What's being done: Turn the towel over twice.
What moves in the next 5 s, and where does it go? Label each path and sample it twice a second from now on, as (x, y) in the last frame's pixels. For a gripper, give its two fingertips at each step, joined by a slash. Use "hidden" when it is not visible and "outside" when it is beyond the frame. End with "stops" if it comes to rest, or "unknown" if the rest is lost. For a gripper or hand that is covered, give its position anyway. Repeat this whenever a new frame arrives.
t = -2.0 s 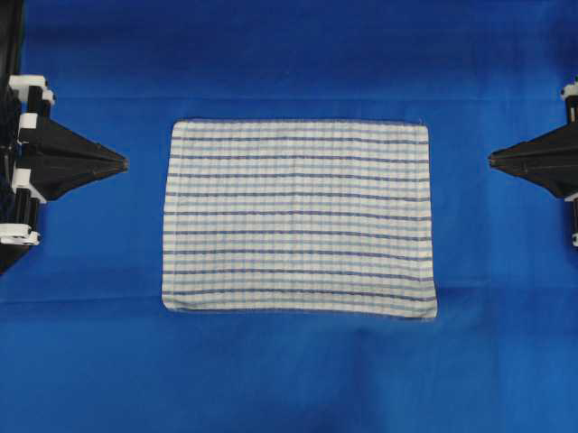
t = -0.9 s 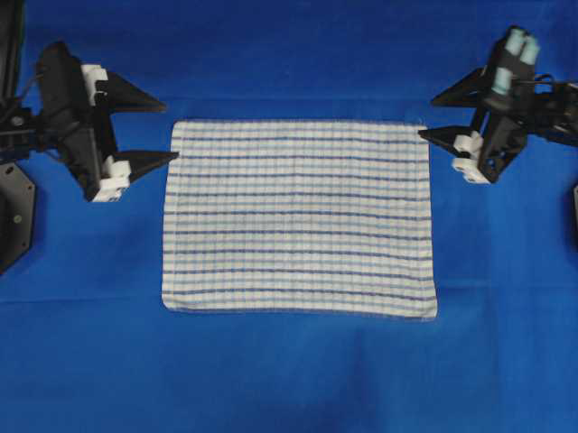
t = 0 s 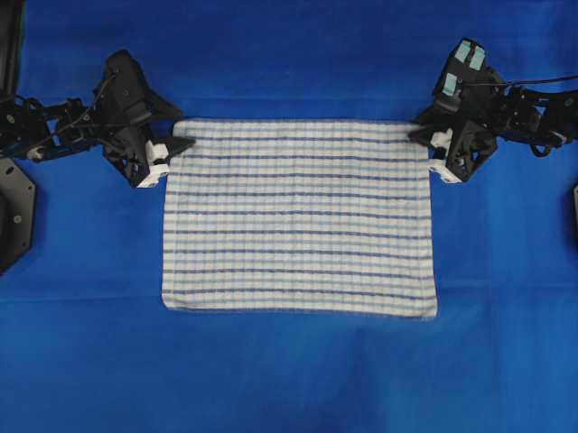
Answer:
blue-striped white towel: (297, 216) (298, 214) (302, 140) (306, 69) (309, 74) (308, 116) (304, 155) (301, 181) (301, 194) (301, 202) (301, 206)
robot's left gripper: (179, 113)/(191, 142) (183, 123)/(185, 128) (176, 48)/(179, 53) outside outside (178, 91)/(179, 98) (166, 198)/(166, 205) (169, 255)/(168, 261) (173, 272)/(172, 278) (178, 250)/(170, 302) (179, 216)/(169, 275)
robot's right gripper: (411, 144)/(426, 112) (413, 133)/(420, 117) (422, 62)/(432, 46) outside outside (454, 101)/(460, 78) (441, 217)/(444, 197) (432, 267)/(434, 248) (430, 283)/(432, 264) (421, 301)/(428, 248) (421, 271)/(421, 211)

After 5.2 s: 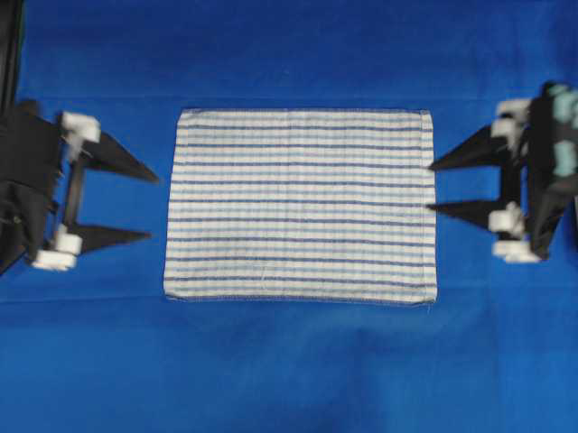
blue-striped white towel: (301, 206) (301, 206) (301, 206) (301, 206) (301, 206) (301, 205) (301, 197) (305, 141) (308, 67) (310, 42) (312, 59)
robot's left gripper: (164, 179)/(154, 243) (110, 124)/(106, 196) (117, 118)/(116, 188) (160, 105)/(169, 162) (182, 97)/(197, 145) (183, 102)/(196, 134) (185, 117)/(187, 122) (186, 56)/(188, 61) outside outside (173, 56)/(175, 63)
robot's right gripper: (432, 224)/(434, 160) (488, 163)/(495, 92) (473, 148)/(485, 83) (432, 136)/(453, 87) (414, 144)/(434, 101) (415, 139)/(435, 102) (418, 127)/(427, 111) (431, 65)/(443, 49) outside outside (459, 67)/(472, 43)

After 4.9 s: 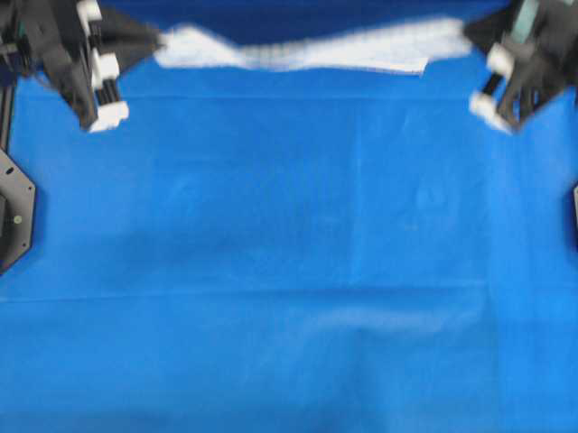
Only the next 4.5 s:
blue-striped white towel: (313, 49) (307, 101) (300, 153) (297, 180) (298, 191) stops
robot's left gripper: (171, 27)/(173, 35) (173, 158)/(174, 165) (172, 239)/(171, 245) (176, 262)/(174, 268) (177, 261)/(174, 274) (180, 247)/(170, 288) (173, 202)/(165, 249) (139, 158)/(132, 210) (91, 127)/(89, 180) (66, 138)/(64, 188)
robot's right gripper: (462, 36)/(477, 12) (443, 170)/(452, 148) (434, 240)/(441, 220) (427, 270)/(433, 250) (425, 273)/(431, 252) (412, 285)/(427, 234) (419, 232)/(433, 171) (448, 195)/(462, 127) (511, 150)/(529, 84) (543, 150)/(558, 92)

